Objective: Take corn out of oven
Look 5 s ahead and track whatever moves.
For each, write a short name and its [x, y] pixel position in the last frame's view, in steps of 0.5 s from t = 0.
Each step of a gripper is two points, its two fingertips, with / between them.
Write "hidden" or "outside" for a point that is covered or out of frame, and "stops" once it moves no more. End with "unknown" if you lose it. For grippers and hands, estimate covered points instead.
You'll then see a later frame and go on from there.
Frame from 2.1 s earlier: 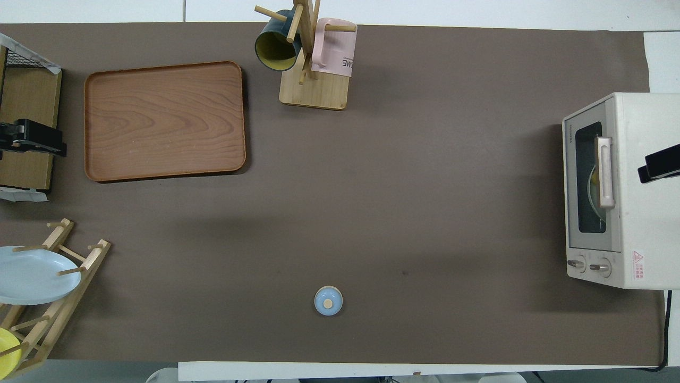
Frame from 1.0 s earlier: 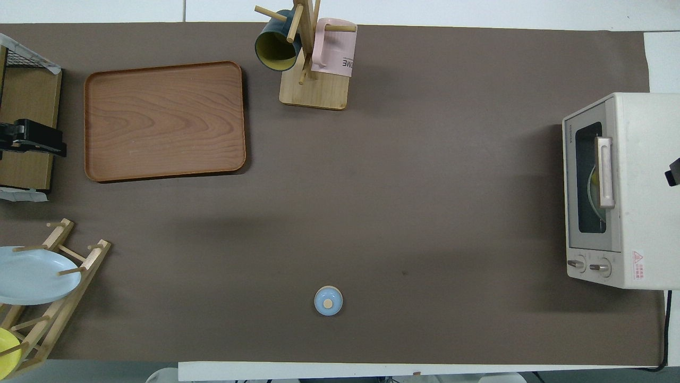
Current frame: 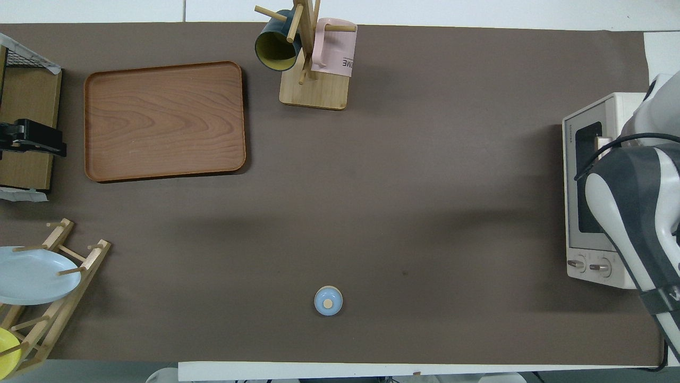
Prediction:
toaster oven door: [591, 178] [590, 178] [576, 177] [545, 180] [530, 183] stops
pale green plate: hidden hidden hidden [593, 190] [593, 190] [593, 190] [593, 190] [593, 190] hidden [478, 174] [397, 186]
yellow corn cob: hidden hidden hidden hidden [594, 202] [594, 202] [594, 202] [594, 202] hidden [497, 172] [411, 186]
robot's right gripper: [611, 175]/[610, 175] [605, 176]/[605, 176] [560, 174]/[560, 174] [496, 170]/[495, 170] [480, 163]/[468, 167] [513, 173]/[485, 180] [550, 190]/[519, 195] [557, 194]/[527, 202] [556, 198]/[544, 202] [513, 188]/[512, 189] [341, 201]/[340, 201]

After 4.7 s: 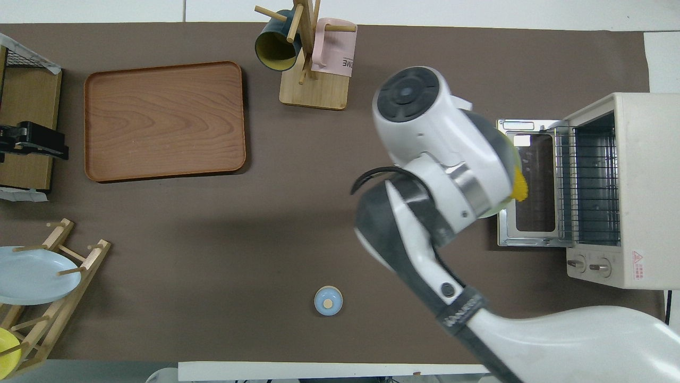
toaster oven door: [532, 183] [532, 183] [532, 183] [532, 183] [532, 183] [532, 183] [532, 183] [532, 183] [541, 181] [555, 179] [590, 178]
pale green plate: [478, 174] [331, 196] [318, 198] stops
yellow corn cob: [497, 172] [340, 198] [318, 197] [316, 197] [316, 197] [319, 196] [304, 181] [176, 138] [167, 126] [166, 117] [167, 116]
robot's left gripper: [59, 152]/outside [60, 155]/outside [69, 154]/[9, 159] [202, 166]/[157, 182] [299, 170]/[268, 194] [323, 171]/[296, 193] [308, 167]/[290, 181] [182, 124]/[158, 128] [177, 107]/[154, 108] [158, 108]/[115, 110] [59, 164]/outside
robot's right gripper: [439, 186]/[438, 187] [303, 205]/[301, 205] [309, 177]/[285, 175] [459, 126]/[409, 123] [653, 113]/[589, 115] [564, 137]/[526, 142] [492, 159]/[491, 159] [490, 164]/[490, 164] [495, 167]/[495, 167] [530, 156]/[530, 156] [603, 151]/[599, 153]

